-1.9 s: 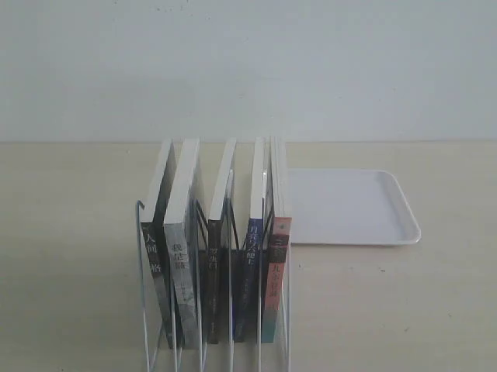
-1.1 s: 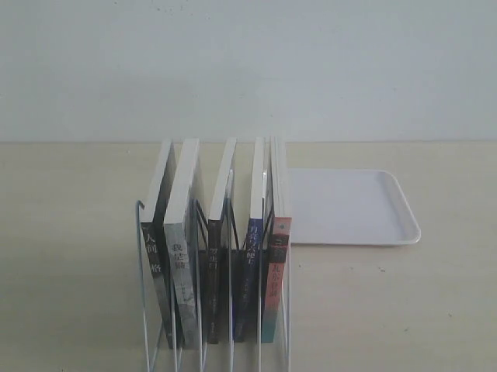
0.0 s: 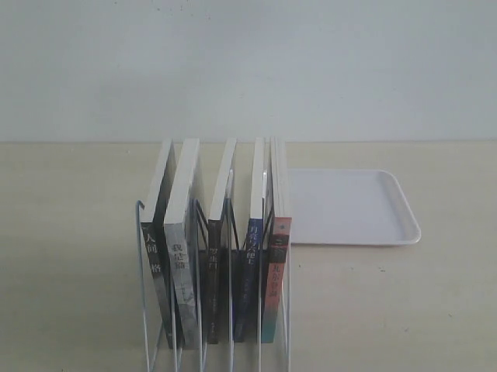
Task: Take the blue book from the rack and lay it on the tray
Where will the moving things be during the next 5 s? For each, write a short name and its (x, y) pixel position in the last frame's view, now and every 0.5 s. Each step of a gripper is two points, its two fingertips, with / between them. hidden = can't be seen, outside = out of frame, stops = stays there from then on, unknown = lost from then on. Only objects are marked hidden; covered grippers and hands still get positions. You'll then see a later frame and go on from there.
pink and teal book: (276, 235) (276, 235) (276, 235) (276, 235) (276, 235) (276, 235) (276, 235) (276, 235) (276, 235) (279, 229) (278, 202)
robot's right gripper: outside outside outside (365, 117)/(365, 117) (322, 113)/(324, 112) (257, 171)/(293, 167) (259, 172)/(295, 170) (267, 174)/(302, 172) (267, 186)/(301, 183) (273, 193)/(291, 192) (268, 149)/(287, 149)

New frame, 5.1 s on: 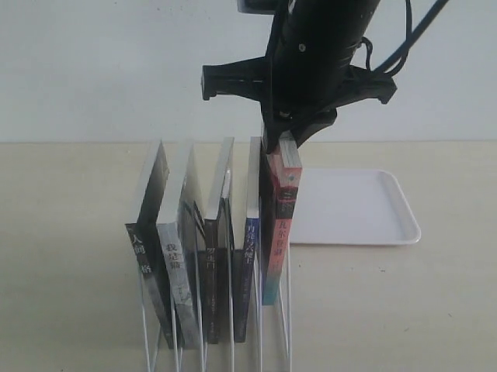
blue book: (248, 235) (248, 235) (248, 235) (245, 235) (242, 235) (243, 236) (249, 236) (253, 236) (250, 235) (244, 235) (238, 235)
pink and teal book: (278, 197) (278, 197) (277, 200) (276, 214) (274, 227) (274, 236) (276, 236) (279, 236) (278, 236) (276, 236) (272, 236)
thin dark brown book: (217, 236) (217, 236) (217, 236) (217, 236) (217, 236) (217, 236) (218, 236) (221, 235) (222, 230) (218, 219) (213, 214)
wire book rack: (216, 275) (216, 275) (216, 275) (215, 275) (215, 275) (214, 275) (216, 275) (219, 273) (218, 268) (213, 260) (208, 255)
robot's right gripper: (269, 147)/(288, 147) (269, 146)/(288, 146) (268, 151)/(287, 150) (263, 167)/(281, 167) (239, 162)/(273, 162) (206, 137)/(245, 144) (207, 191)/(242, 192) (212, 208)/(237, 209) (204, 170)/(220, 171) (207, 169)/(222, 169) (210, 174)/(225, 174)

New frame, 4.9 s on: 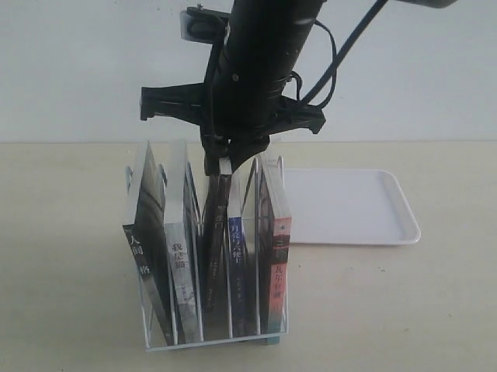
blue book: (238, 235) (234, 236) (227, 239) (229, 239) (241, 238) (249, 237) (245, 237) (250, 238) (251, 237) (250, 224) (248, 192)
pink and teal book: (274, 236) (262, 237) (258, 237) (258, 237) (267, 237) (277, 236) stops
thin dark brown book: (216, 211) (202, 227) (196, 234) (195, 234) (202, 233) (212, 231) (223, 231) stops
grey and white book: (181, 238) (169, 240) (164, 241) (164, 241) (173, 240) (183, 239) stops
black book with white title: (151, 239) (141, 241) (137, 243) (137, 243) (146, 241) (156, 240) (161, 239) stops
wire book rack: (209, 253) (205, 262) (203, 266) (203, 266) (209, 266) (215, 266) stops
robot's right gripper: (211, 174)/(226, 174) (198, 175)/(222, 176) (183, 179)/(211, 181) (190, 181)/(217, 182) (211, 174)/(237, 173) (221, 168)/(246, 168) (211, 169)/(237, 169) (231, 161)/(256, 159) (237, 168)/(262, 166) (242, 176)/(253, 175) (242, 160)/(253, 159)

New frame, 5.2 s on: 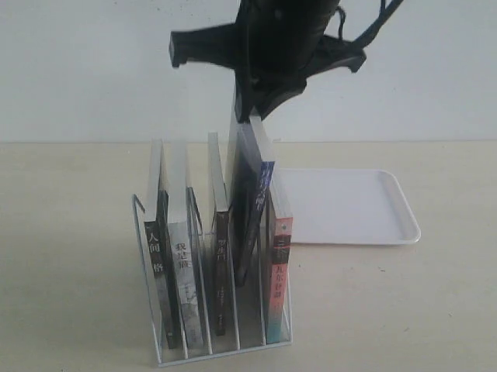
blue book: (248, 181) (251, 158) (288, 100) (386, 10) (458, 39) (427, 134) (390, 143) (390, 159) (366, 139) (374, 160) (362, 174)
robot's right gripper: (242, 116)/(254, 116) (244, 102)/(256, 102) outside outside outside (419, 75)/(431, 71) (375, 88)/(384, 85) (369, 108)/(378, 104) (353, 85)/(362, 82) (351, 110)/(359, 106) (329, 124)/(356, 113)

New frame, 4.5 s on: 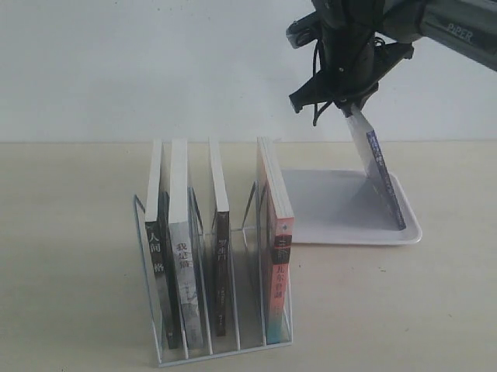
blue book: (374, 161) (361, 175) (348, 188) (335, 202) stops
robot's right gripper: (351, 110)/(359, 107) (325, 126)/(357, 114) (320, 74)/(348, 69) (351, 56)/(351, 56) (487, 224)/(488, 224) outside (468, 208)/(468, 208) outside outside outside outside

